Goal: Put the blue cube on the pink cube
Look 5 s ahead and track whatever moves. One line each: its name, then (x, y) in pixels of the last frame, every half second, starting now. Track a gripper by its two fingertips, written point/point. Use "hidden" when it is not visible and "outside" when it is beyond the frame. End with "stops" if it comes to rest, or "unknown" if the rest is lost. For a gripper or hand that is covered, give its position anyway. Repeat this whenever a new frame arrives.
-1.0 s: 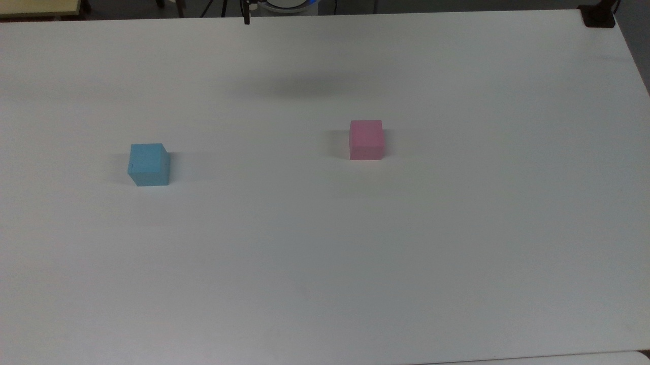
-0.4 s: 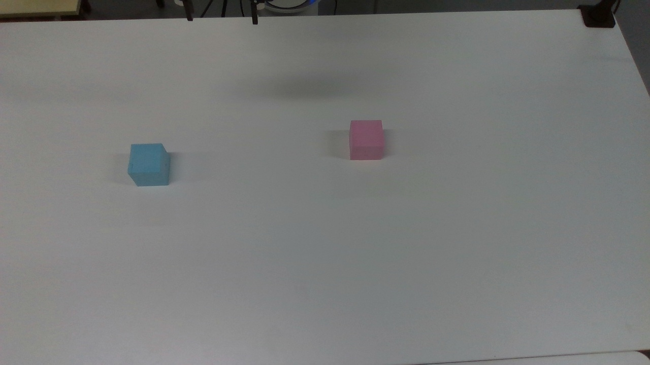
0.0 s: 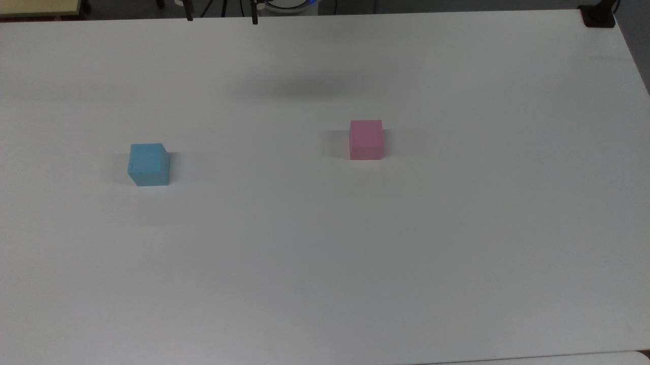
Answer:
blue cube: (149, 164) (149, 164) (149, 164) (149, 164) (149, 164) (149, 164) (149, 164) (151, 156) (233, 110) (340, 106) (382, 117)
black two-finger gripper: (190, 20)/(255, 23) (189, 20)/(254, 23) (142, 25)/(207, 22) (115, 73)/(176, 73) (112, 125)/(166, 131) (117, 152)/(167, 161) (122, 158)/(168, 166) (130, 150)/(165, 158) (213, 103)/(249, 109) (322, 103)/(357, 102) (364, 115)/(398, 113)

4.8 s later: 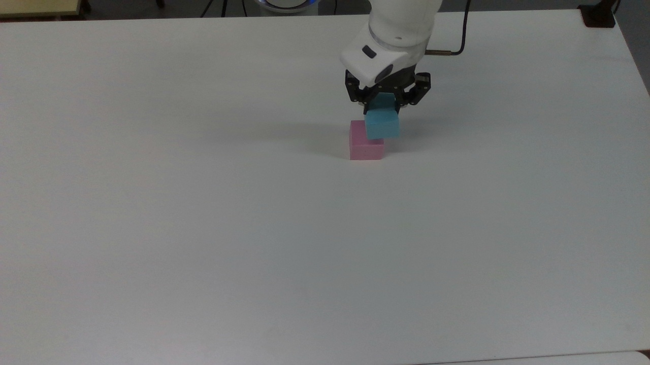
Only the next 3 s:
blue cube: (382, 116) (381, 121) (375, 126) stops
black two-finger gripper: (365, 114)/(398, 112) (364, 118)/(397, 116) (356, 122)/(392, 124) (349, 123)/(388, 129) (333, 104)/(384, 116) (263, 46)/(320, 61) outside

